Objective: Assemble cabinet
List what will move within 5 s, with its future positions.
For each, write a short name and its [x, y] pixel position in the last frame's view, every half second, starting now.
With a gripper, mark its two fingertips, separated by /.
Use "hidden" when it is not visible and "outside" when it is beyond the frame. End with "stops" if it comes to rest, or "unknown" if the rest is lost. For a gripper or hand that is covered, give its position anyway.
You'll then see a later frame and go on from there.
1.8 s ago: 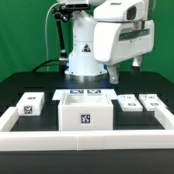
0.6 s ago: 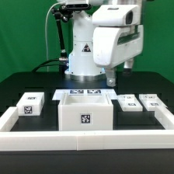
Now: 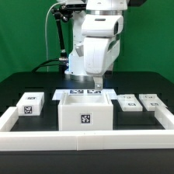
white cabinet body: [86, 112] [86, 112] [86, 112] [86, 112] [86, 112] [86, 112] [86, 112] [93, 113] [121, 116] [138, 119] [142, 120]
gripper: [100, 89]/[107, 78] [101, 92]/[100, 82] [101, 93]/[97, 83] [93, 100]/[90, 90] [96, 107]/[94, 95] [95, 103]/[94, 99] [95, 102]/[95, 101] [99, 103]/[99, 102] [124, 107]/[123, 106] [145, 110]/[144, 109] [144, 110]/[144, 109]

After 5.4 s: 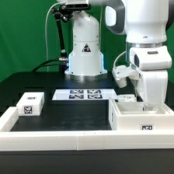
white cabinet door: [152, 103] [152, 103] [152, 103] [152, 103] [152, 103] [152, 103] [152, 103] [153, 103] [154, 103] [147, 97] [138, 90]
gripper: [147, 114]/[141, 105] [148, 116]/[140, 103] [147, 103]/[139, 92] [148, 91]/[142, 82] [150, 95]/[144, 85] [156, 100]/[150, 91] [155, 104]/[150, 96] [152, 101]/[152, 100] [153, 101]/[152, 100] [150, 94]/[149, 94] [135, 87]/[135, 87]

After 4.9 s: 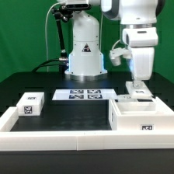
gripper: [139, 88]/[139, 87] [135, 88]/[135, 87] [138, 89]/[138, 88] [140, 90]/[140, 89] [138, 89]/[138, 89] [138, 89]/[137, 88] [139, 89]/[138, 88] [138, 90]/[138, 89] [138, 89]/[138, 88] [139, 89]/[138, 88] [137, 89]/[137, 88]

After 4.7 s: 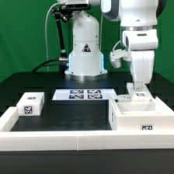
white cabinet door: [139, 92] [139, 91] [141, 91] [141, 93] [142, 95] [145, 99] [146, 101] [148, 104] [151, 107] [152, 108] [152, 109]
gripper: [138, 90]/[137, 89] [137, 89]/[137, 88] [139, 88]/[139, 87] [139, 91]/[139, 90] [139, 91]/[139, 91] [143, 97]/[142, 96] [144, 98]/[143, 98] [146, 101]/[145, 100] [149, 105]/[148, 104] [149, 106]/[148, 104] [152, 110]/[145, 101]

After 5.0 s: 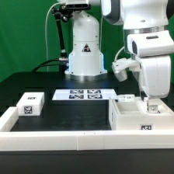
white cabinet door: [130, 103] [130, 103] [130, 103] [130, 103] [130, 103] [130, 103] [130, 103] [130, 103] [130, 103] [130, 102] [128, 97]
gripper: [152, 110]/[145, 101] [153, 111]/[145, 99] [145, 91]/[138, 82] [144, 93]/[138, 83] [135, 85]/[131, 78] [133, 87]/[130, 79] [133, 95]/[129, 86] [132, 103]/[129, 92] [131, 103]/[129, 95] [131, 99]/[131, 99] [130, 98]/[130, 97]

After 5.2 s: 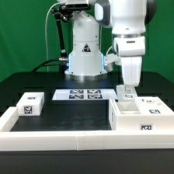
white cabinet door: [128, 94] [125, 92] [123, 91] [122, 93] [123, 94] [122, 95] [124, 98] [127, 104] [130, 109] stops
gripper: [129, 92]/[129, 91] [124, 86]/[124, 85] [123, 85]/[122, 85] [123, 90]/[123, 89] [124, 91]/[124, 90] [123, 92]/[122, 92] [123, 93]/[123, 92] [127, 100]/[126, 99] [130, 106]/[130, 105] [131, 108]/[129, 104] [133, 112]/[127, 101]

